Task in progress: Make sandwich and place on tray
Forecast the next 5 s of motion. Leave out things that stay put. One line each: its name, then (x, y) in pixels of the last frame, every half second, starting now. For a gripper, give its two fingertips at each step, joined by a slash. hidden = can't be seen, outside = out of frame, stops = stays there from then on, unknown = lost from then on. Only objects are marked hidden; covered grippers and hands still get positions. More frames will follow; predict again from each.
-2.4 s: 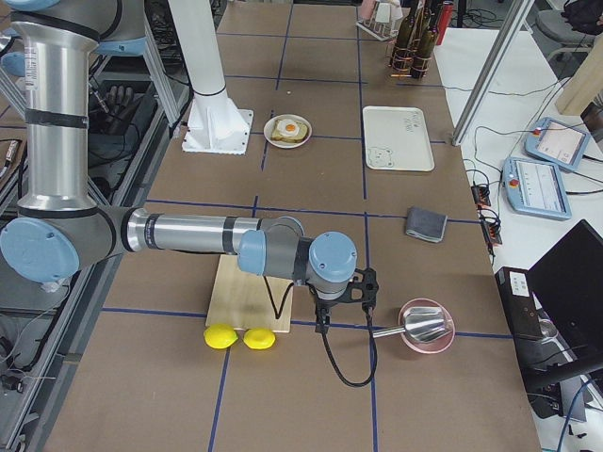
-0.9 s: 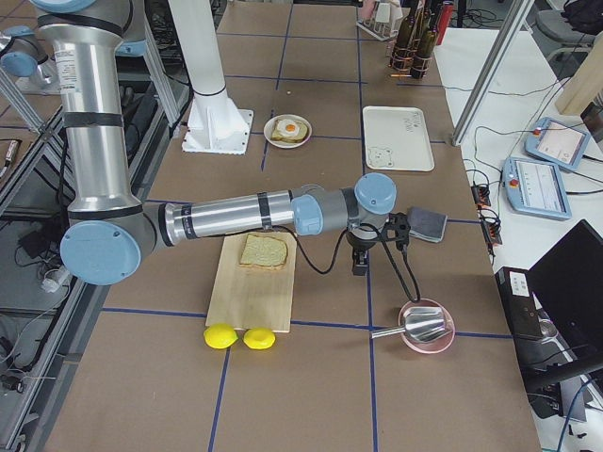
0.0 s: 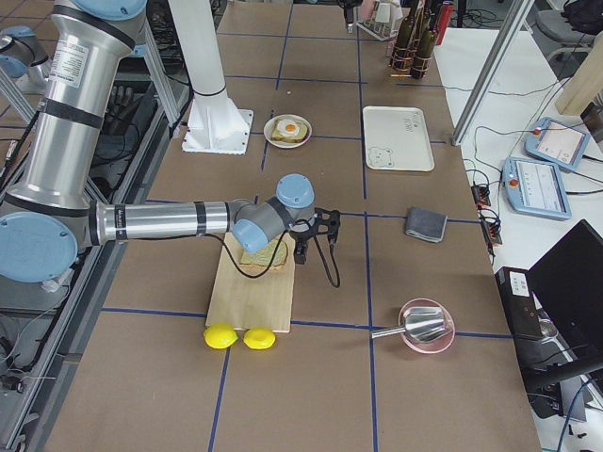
robot's left gripper: (346, 28)/(348, 33) (343, 33)/(345, 38) (343, 33)/(345, 37) (342, 33)/(345, 38) (342, 33)/(345, 38) (342, 33)/(345, 38) (343, 33)/(345, 38) (343, 33)/(345, 38) (341, 36)/(344, 41) (337, 48)/(340, 53) (336, 52)/(339, 57)
robot's right gripper: (308, 232)/(304, 259) (288, 233)/(283, 259) (276, 249)/(271, 275) (269, 250)/(264, 276) (264, 251)/(260, 275) (263, 258)/(261, 270) (262, 262)/(261, 265) (263, 249)/(263, 252) (277, 220)/(277, 221) (302, 173)/(302, 174) (317, 131)/(317, 132)

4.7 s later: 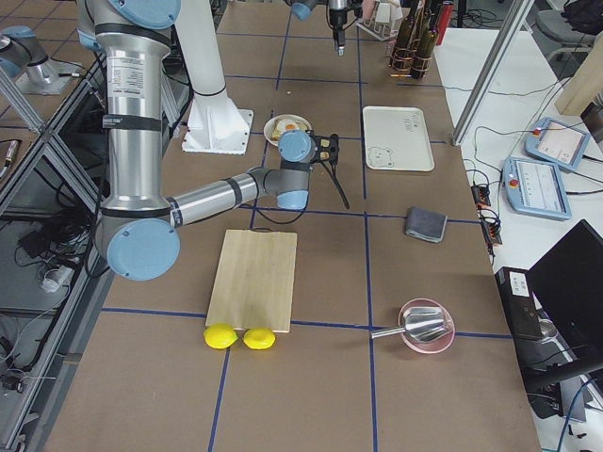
robot's left gripper: (336, 50)/(339, 55) (336, 53)/(339, 58) (336, 53)/(339, 58) (336, 55)/(340, 60) (332, 62)/(335, 67) (318, 80)/(321, 85) (303, 95)/(305, 100) (296, 107)/(296, 112) (292, 112)/(292, 115) (287, 115)/(287, 119) (286, 117)/(286, 119)
robot's right gripper: (313, 152)/(313, 153) (311, 122)/(311, 123) (291, 124)/(291, 125) (288, 128)/(288, 130) (295, 121)/(293, 139) (308, 134)/(307, 153) (319, 149)/(321, 166) (322, 154)/(327, 171) stops

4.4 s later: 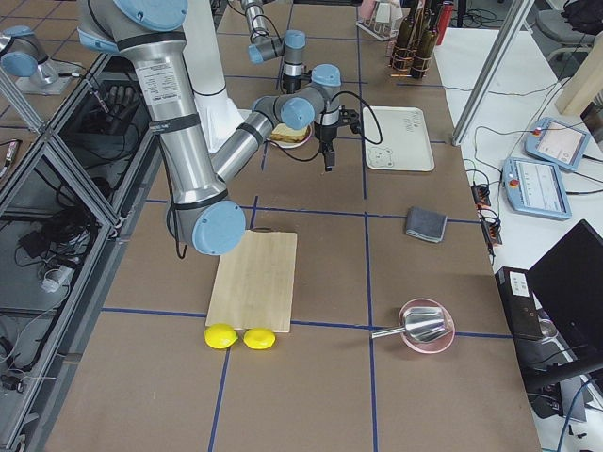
plain bread slice: (287, 130) (287, 130) (287, 130) (288, 130) (296, 124) (316, 108) (344, 106) (377, 114) (395, 118) (401, 121) (401, 125)
round white plate: (287, 131) (287, 131) (287, 131) (288, 131) (295, 126) (315, 114) (342, 113) (373, 120) (391, 124) (398, 128) (397, 132)
bread slice with fried egg: (288, 131) (288, 131) (288, 131) (289, 131) (296, 127) (315, 114) (341, 113) (372, 120) (390, 125) (395, 128) (395, 132)
robot's left gripper: (288, 114)/(288, 118) (286, 116)/(286, 119) (286, 118)/(286, 120) (286, 118)/(286, 118) (287, 113)/(288, 114) (303, 102)/(303, 103) (332, 103)/(332, 104) (355, 111)/(356, 111) (371, 118)/(371, 118) (374, 122)/(375, 122) (374, 125)/(375, 125)
robot's right gripper: (323, 153)/(328, 170) (323, 153)/(328, 170) (324, 152)/(329, 170) (325, 152)/(329, 170) (328, 154)/(333, 172) (332, 168)/(338, 187) (338, 199)/(349, 220) (347, 231)/(359, 257) (350, 250)/(361, 279) stops

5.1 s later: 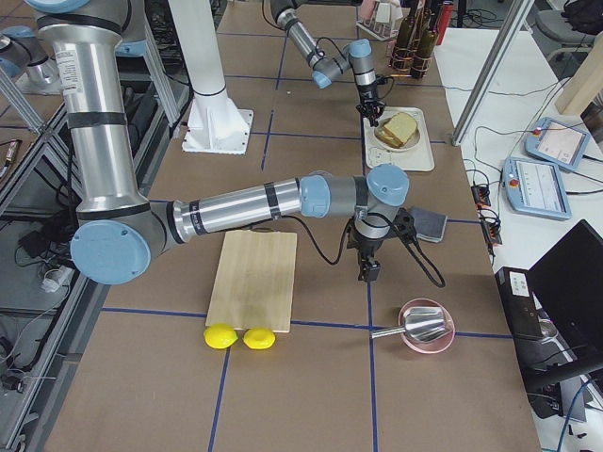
robot's left gripper: (372, 126)/(374, 126) (359, 115)/(371, 116) (346, 92)/(356, 95) (345, 63)/(349, 68) (351, 35)/(351, 43) (354, 2)/(350, 13) outside/(343, 2) outside stops
robot's right gripper: (350, 249)/(361, 278) (350, 248)/(361, 277) (349, 254)/(359, 283) (347, 266)/(356, 297) (329, 285)/(335, 319) (323, 292)/(327, 326) (321, 294)/(325, 329) (321, 295)/(323, 330) (322, 296)/(323, 331) (328, 290)/(327, 325) (330, 284)/(327, 319)

